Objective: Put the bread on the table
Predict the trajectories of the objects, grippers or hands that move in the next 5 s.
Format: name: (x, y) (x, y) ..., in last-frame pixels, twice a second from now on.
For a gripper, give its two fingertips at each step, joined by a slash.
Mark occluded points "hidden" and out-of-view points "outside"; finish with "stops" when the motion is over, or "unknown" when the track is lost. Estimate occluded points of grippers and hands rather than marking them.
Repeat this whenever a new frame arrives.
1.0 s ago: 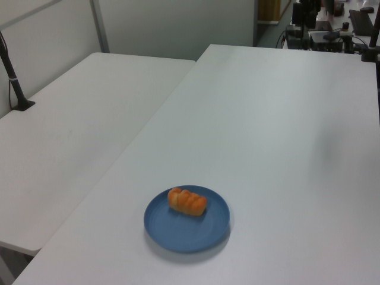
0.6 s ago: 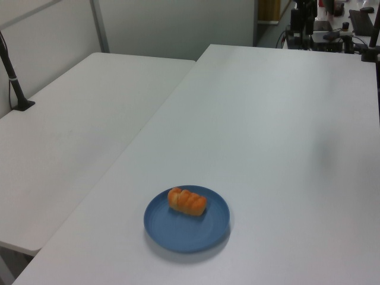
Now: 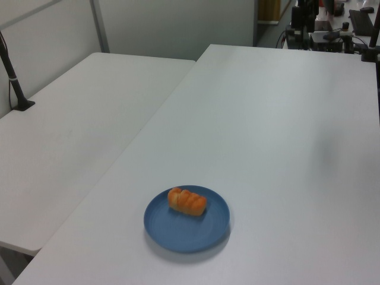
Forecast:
golden bread roll: (187, 202) (187, 202) (187, 202) (187, 202) (187, 202) (187, 202) (186, 202) (183, 204) (180, 174) (200, 111) (224, 99)
gripper: (311, 34)/(300, 43) (302, 39)/(291, 48) (258, 80)/(250, 91) (216, 120)/(204, 131) (208, 179)/(195, 196) (197, 194)/(183, 212) (192, 197)/(182, 211) (187, 204)/(185, 207) (182, 175)/(180, 177) (203, 110)/(202, 112) (227, 99)/(226, 100)

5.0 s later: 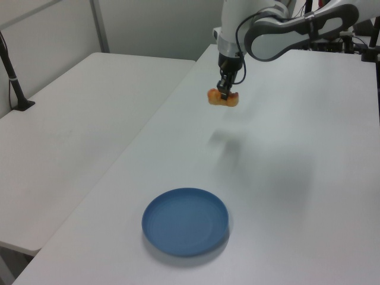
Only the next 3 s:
golden bread roll: (223, 98) (229, 118) (232, 124) (234, 122) stops
gripper: (226, 98)/(225, 100) (232, 122)/(231, 124) (235, 124)/(231, 133) (238, 119)/(231, 135) (238, 117)/(230, 133) (244, 93)/(235, 108) (284, 48)/(273, 58)

